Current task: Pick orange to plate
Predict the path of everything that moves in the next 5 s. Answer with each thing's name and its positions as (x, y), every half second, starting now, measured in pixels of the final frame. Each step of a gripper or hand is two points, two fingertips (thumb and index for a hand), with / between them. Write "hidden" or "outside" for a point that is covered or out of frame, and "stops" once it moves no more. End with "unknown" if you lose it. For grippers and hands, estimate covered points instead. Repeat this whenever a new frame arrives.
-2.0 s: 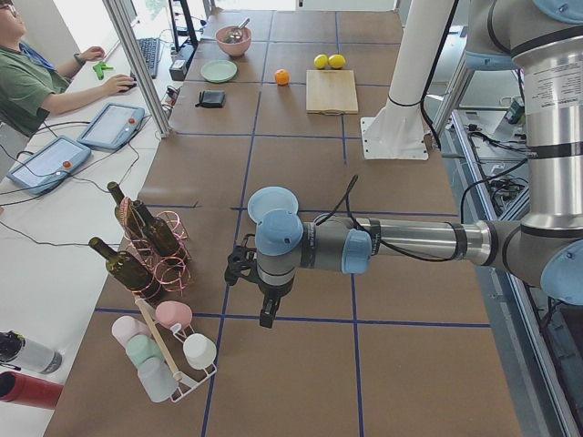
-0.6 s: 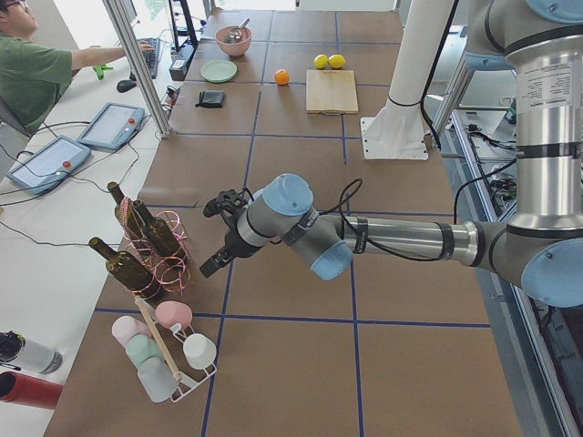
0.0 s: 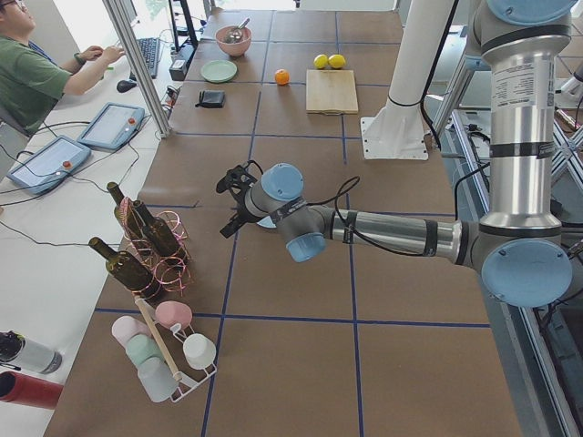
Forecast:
light blue plate: (272, 206) (272, 206) (272, 206) (272, 206) (272, 206) (273, 202) (274, 195) (264, 155) (273, 141) (279, 132) (280, 133)
hand on the right: (116, 49)/(125, 50) (106, 64)/(116, 66) (104, 66)/(114, 68) stops
robot's left gripper: (227, 231)/(247, 211) (253, 227)/(265, 205) (267, 233)/(271, 212) (268, 236)/(271, 220) (270, 233)/(272, 223) (272, 229)/(273, 225) (271, 212)/(271, 212) (262, 168)/(262, 168) (276, 147)/(276, 147) (279, 146)/(279, 145) (279, 149)/(280, 138)

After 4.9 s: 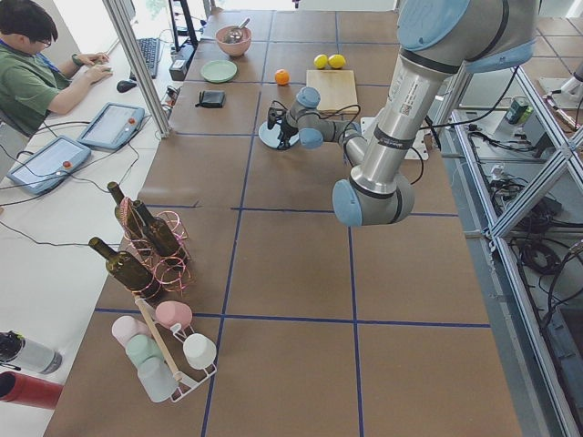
orange: (281, 77) (281, 77) (281, 77) (281, 77) (281, 77) (281, 77) (281, 77) (281, 77) (281, 77) (279, 83) (275, 91)
robot's left gripper: (279, 149)/(280, 141) (272, 149)/(278, 133) (237, 166)/(253, 152) (224, 218)/(238, 196) (245, 286)/(259, 258) (271, 329)/(284, 296) stops
robot's right gripper: (295, 11)/(293, 5) (291, 10)/(287, 4) (281, 20)/(276, 14) (272, 30)/(269, 24) (270, 40)/(267, 33) (276, 50)/(273, 41) (278, 70)/(276, 60) (279, 81)/(276, 72) (280, 83)/(278, 74) (281, 86)/(279, 78) (276, 91)/(275, 83)

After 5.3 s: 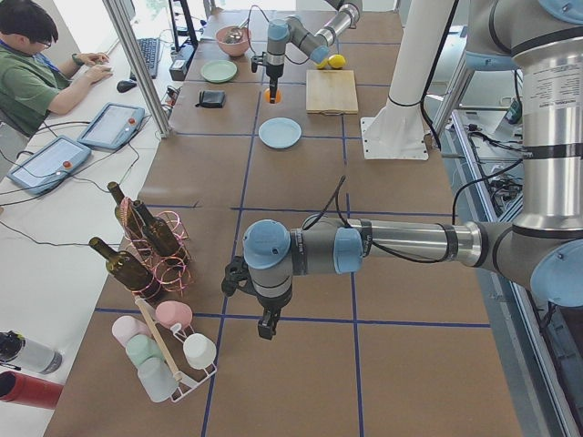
orange: (272, 96) (275, 111) (277, 127) stops
hand on the left: (96, 66)/(108, 60) (95, 66)/(108, 60) (95, 66)/(108, 60) (94, 58)/(103, 53) (93, 48)/(97, 42) (93, 51)/(98, 47) (94, 60)/(104, 57) (95, 66)/(107, 63) stops
robot's right gripper: (272, 104)/(272, 95) (269, 132)/(272, 121) (275, 139)/(277, 128) (267, 130)/(269, 117) (254, 82)/(255, 73) (260, 40)/(256, 33) (275, 18)/(270, 10) (293, 14)/(291, 6) stops

